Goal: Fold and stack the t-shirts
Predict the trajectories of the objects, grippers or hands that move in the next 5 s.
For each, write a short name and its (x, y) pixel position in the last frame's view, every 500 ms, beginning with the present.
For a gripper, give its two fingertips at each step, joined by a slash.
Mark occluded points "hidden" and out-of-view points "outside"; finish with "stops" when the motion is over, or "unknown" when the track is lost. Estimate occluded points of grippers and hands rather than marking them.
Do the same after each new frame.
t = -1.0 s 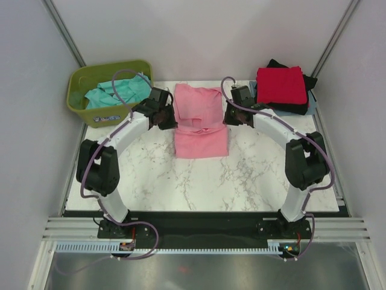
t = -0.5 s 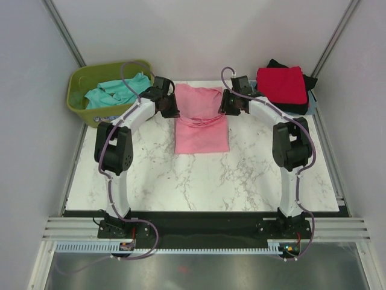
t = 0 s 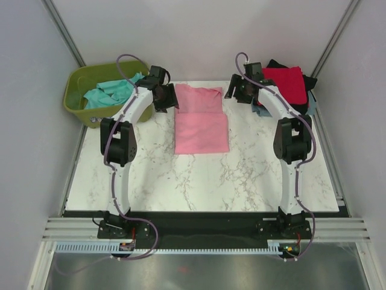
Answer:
pink t-shirt: (200, 120) (200, 120) (200, 120) (200, 120) (201, 122) (201, 135) (202, 152) (202, 158) (201, 153) (200, 150) (199, 149)
robot's left gripper: (168, 111)/(179, 108) (170, 135)/(182, 132) (167, 150)/(178, 147) (173, 151)/(180, 148) (177, 151)/(177, 151) (182, 163)/(182, 163) (176, 178)/(176, 178) (176, 163)/(176, 163) (171, 140)/(171, 140) (172, 124)/(181, 120) (164, 109)/(176, 106)
robot's right gripper: (225, 97)/(237, 101) (222, 147)/(234, 151) (223, 150)/(228, 152) (223, 150)/(224, 150) (222, 150)/(222, 150) (231, 164)/(231, 164) (239, 172)/(239, 172) (237, 155)/(237, 155) (230, 137)/(230, 137) (225, 122)/(237, 126) (224, 132)/(238, 136)

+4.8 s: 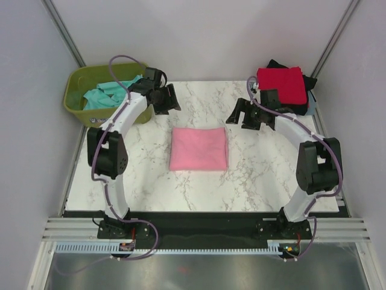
pink t-shirt: (199, 149) (199, 149) (197, 150) (225, 122) (258, 86) (269, 79) (272, 76) (276, 78) (280, 77) stops
robot's left gripper: (169, 112)/(180, 109) (153, 137)/(165, 134) (138, 158)/(150, 156) (136, 158)/(148, 156) (138, 157)/(149, 156) (138, 158)/(149, 156) stops
robot's right gripper: (227, 122)/(242, 126) (220, 135)/(231, 140) (215, 140)/(215, 140) (233, 98)/(233, 98) (264, 67)/(264, 67) (278, 59)/(278, 59) (283, 57)/(283, 57) (288, 64)/(288, 64) (300, 61)/(300, 61) (302, 69)/(302, 69) (300, 72)/(315, 74)

